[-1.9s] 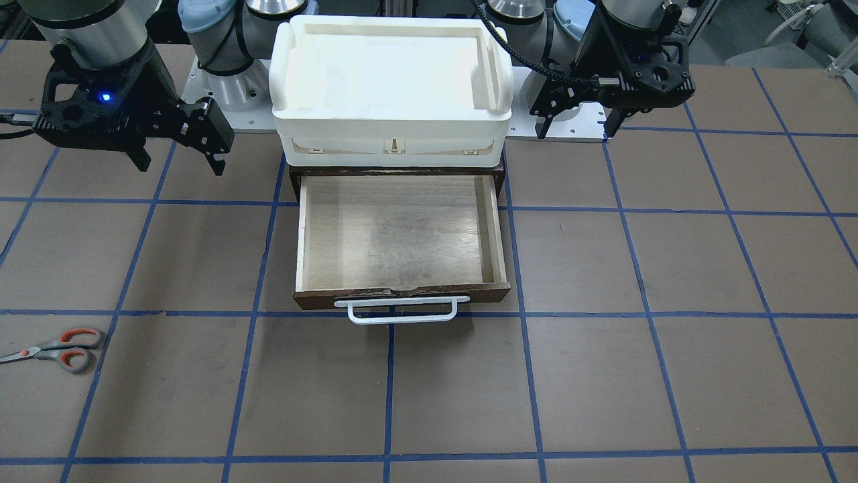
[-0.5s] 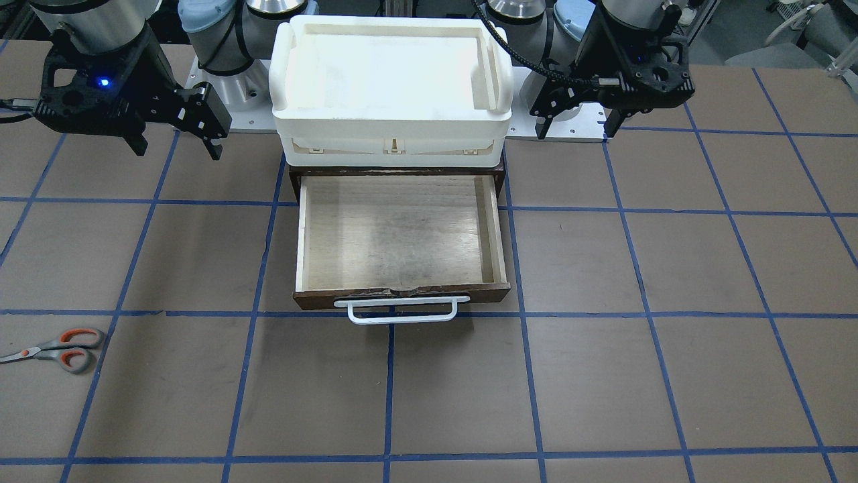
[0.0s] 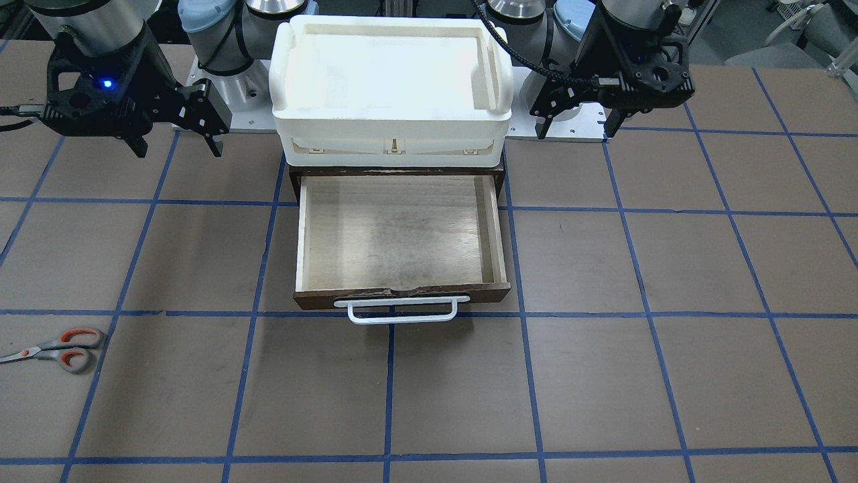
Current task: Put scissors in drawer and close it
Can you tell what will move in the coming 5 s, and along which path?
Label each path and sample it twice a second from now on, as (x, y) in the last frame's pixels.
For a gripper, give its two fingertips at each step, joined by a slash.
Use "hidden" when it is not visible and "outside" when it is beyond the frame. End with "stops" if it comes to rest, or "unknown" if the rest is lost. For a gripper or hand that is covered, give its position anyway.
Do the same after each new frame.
robot's right gripper: (218, 152)/(148, 153) (208, 157)/(138, 161) (141, 180)/(67, 197) (69, 212)/(0, 249) (29, 248)/outside (23, 294)/outside (29, 311)/outside (37, 322)/(22, 374) (45, 319)/(37, 369) stops

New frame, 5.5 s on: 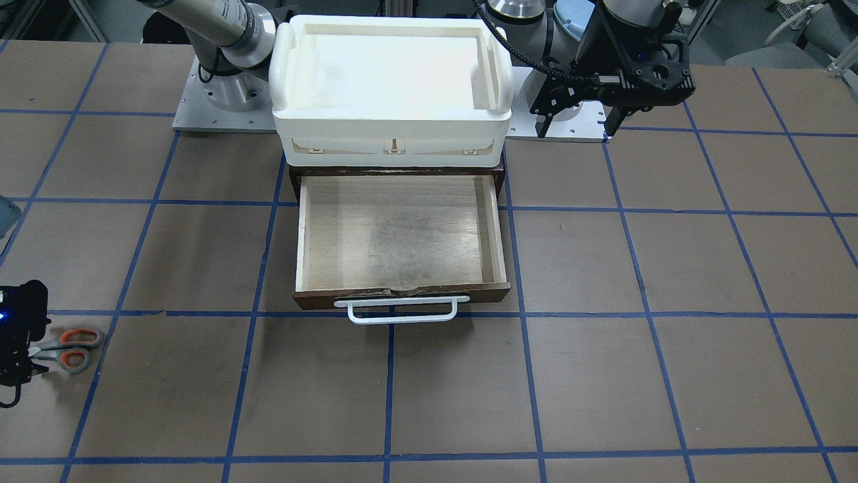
orange and grey scissors: (52, 352) (52, 352) (43, 344) (25, 341) (66, 326) (132, 305) (210, 282) (298, 256) (351, 243) (379, 240) (394, 242)
robot's right gripper: (45, 325)/(42, 370) (46, 333)/(45, 361) (38, 339)/(38, 356) (11, 339)/(10, 358) (14, 328)/(9, 347) (97, 301)/(91, 321) (206, 275)/(201, 295) (300, 244)/(297, 262) (359, 229)/(357, 246) (392, 229)/(391, 245) (406, 229)/(405, 246)

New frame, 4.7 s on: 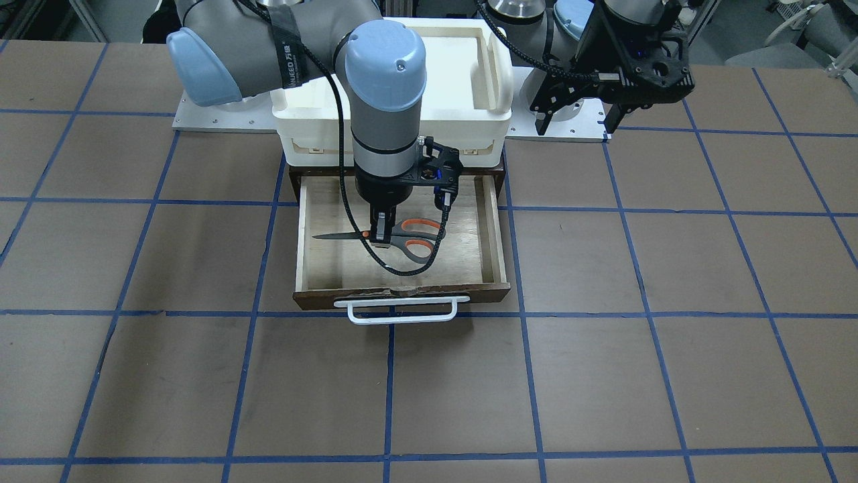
orange and grey scissors: (389, 239) (397, 244) (406, 250) stops
robot's left gripper: (606, 127)/(541, 132) (606, 127)/(541, 132) (606, 127)/(541, 132) (606, 127)/(541, 132) (606, 127)/(541, 132) (596, 167)/(532, 176) (539, 244)/(476, 252) (513, 320)/(450, 328) (504, 364)/(444, 370) (487, 375)/(429, 381) (449, 361)/(395, 368)
robot's right gripper: (400, 229)/(399, 244) (408, 230)/(406, 248) (399, 216)/(383, 260) (327, 238)/(275, 275) (268, 240)/(199, 256) (250, 220)/(178, 222) (257, 214)/(187, 218) stops

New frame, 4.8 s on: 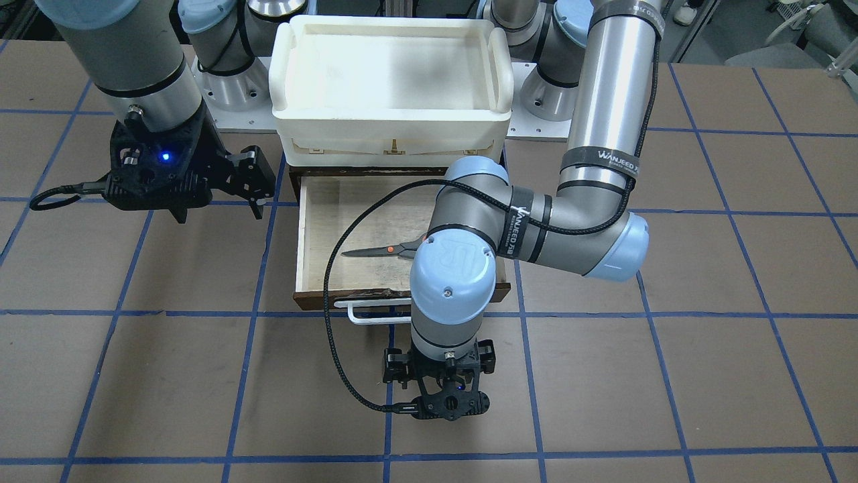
orange and grey scissors: (410, 252) (409, 237) (408, 222) (408, 207) hidden hidden hidden hidden hidden hidden hidden
wooden drawer with white handle: (401, 243) (401, 231) (401, 220) (401, 208) (399, 200) (397, 193) stops
robot's left gripper: (462, 368)/(406, 375) (444, 341)/(392, 349) (441, 297)/(388, 303) (442, 262)/(389, 269) (438, 226)/(388, 234) (434, 200)/(384, 207) (439, 243)/(386, 247) (485, 254)/(421, 249) (599, 189)/(529, 189) (640, 170)/(571, 173) (631, 151)/(564, 154)

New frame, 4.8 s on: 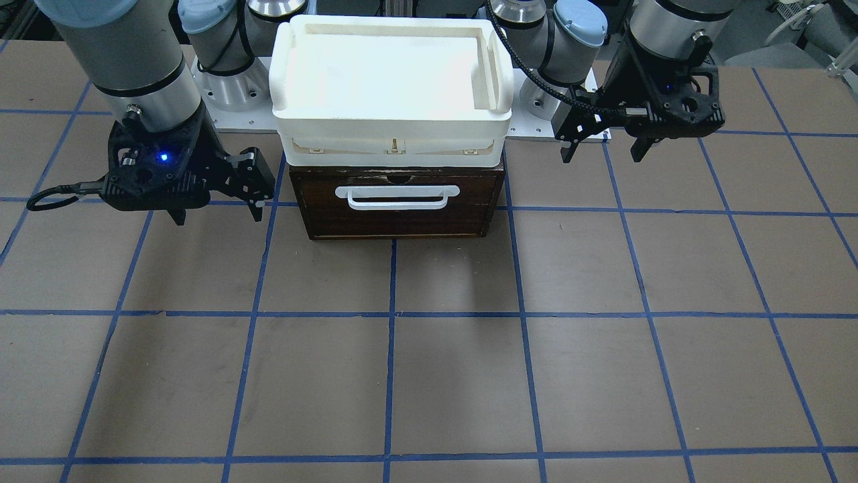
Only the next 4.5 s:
robot's left gripper: (633, 155)/(567, 158) (630, 148)/(563, 151) (629, 147)/(563, 150) (629, 145)/(563, 148) (629, 144)/(563, 147) stops

